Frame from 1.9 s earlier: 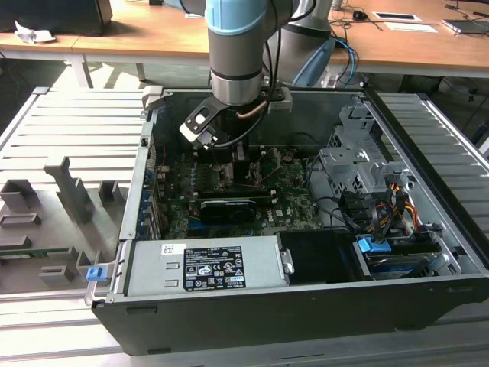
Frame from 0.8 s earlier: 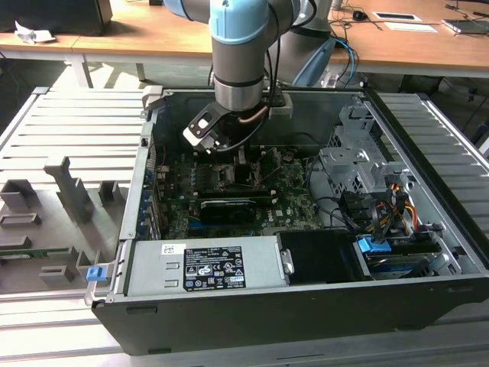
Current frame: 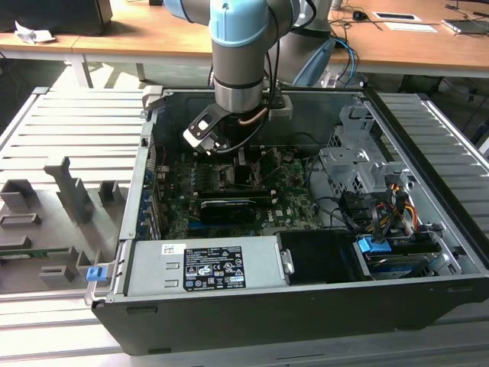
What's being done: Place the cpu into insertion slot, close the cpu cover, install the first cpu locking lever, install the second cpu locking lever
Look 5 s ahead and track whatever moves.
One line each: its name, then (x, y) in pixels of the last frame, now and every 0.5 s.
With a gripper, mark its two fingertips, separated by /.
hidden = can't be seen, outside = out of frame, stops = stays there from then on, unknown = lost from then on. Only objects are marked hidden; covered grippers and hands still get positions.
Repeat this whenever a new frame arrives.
gripper: (239, 188)/(237, 172) (239, 188)/(237, 172) (240, 189)/(237, 170) (240, 188)/(237, 170) (240, 187)/(237, 168) (239, 183)/(238, 172) (239, 178)/(238, 176) (239, 176)/(239, 176) (240, 176)/(240, 176) (242, 174)/(242, 174) (243, 169)/(243, 168)

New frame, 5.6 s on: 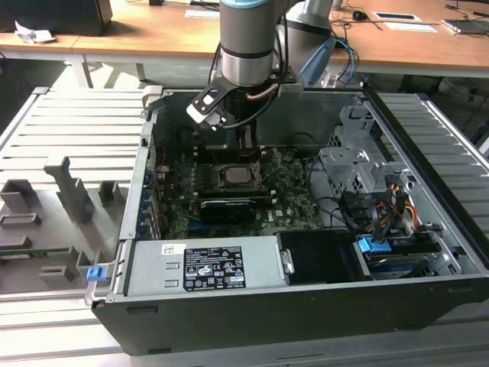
gripper: (243, 165)/(243, 165) (244, 162)/(244, 162) (244, 160)/(244, 159) (244, 158)/(244, 158) (244, 157)/(244, 157) (244, 156)/(244, 155) (244, 155)/(244, 154) (245, 153)/(244, 153) (245, 151)/(245, 151) (245, 149)/(245, 148) (246, 146)/(245, 146)

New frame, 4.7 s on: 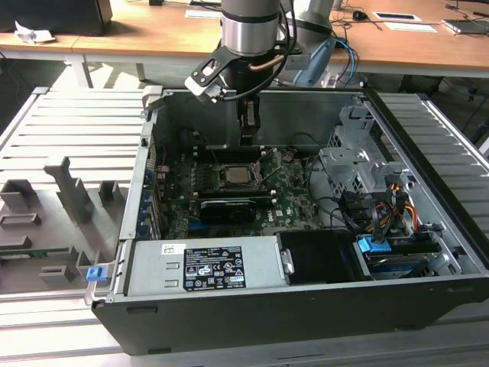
gripper: (245, 147)/(245, 147) (246, 146)/(246, 145) (246, 145)/(246, 145) (246, 144)/(246, 144) (246, 144)/(246, 143) (246, 142)/(246, 142) (246, 141)/(246, 141) (246, 139)/(246, 139) (247, 137)/(247, 137) (250, 138)/(250, 138) (252, 139)/(252, 138)

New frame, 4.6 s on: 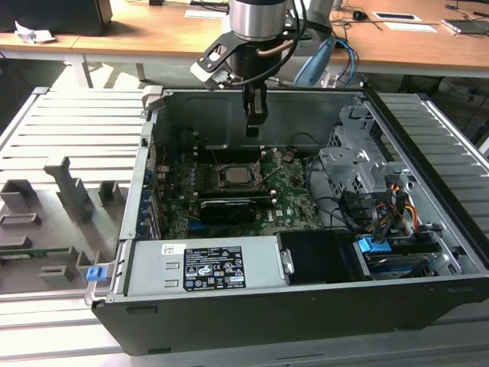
gripper: (251, 138)/(251, 138) (252, 139)/(252, 138) (253, 139)/(253, 139) (255, 139)/(255, 139) (257, 140)/(257, 139) (259, 140)/(259, 140) (261, 140)/(261, 140) (263, 140)/(263, 140) (265, 140)/(265, 140) (267, 141)/(267, 140) (267, 146)/(267, 146)

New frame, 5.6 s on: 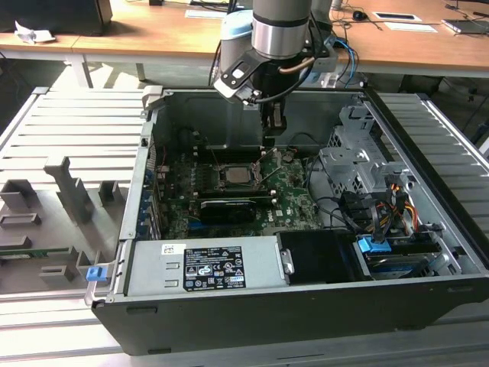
gripper: (267, 148)/(267, 147) (268, 148)/(268, 148) (269, 149)/(269, 148) (270, 149)/(270, 149) (272, 150)/(272, 150) (274, 151)/(274, 151) (277, 151)/(277, 151) (281, 151)/(281, 151) (284, 152)/(284, 151) (286, 152)/(286, 151) (289, 152)/(288, 152)

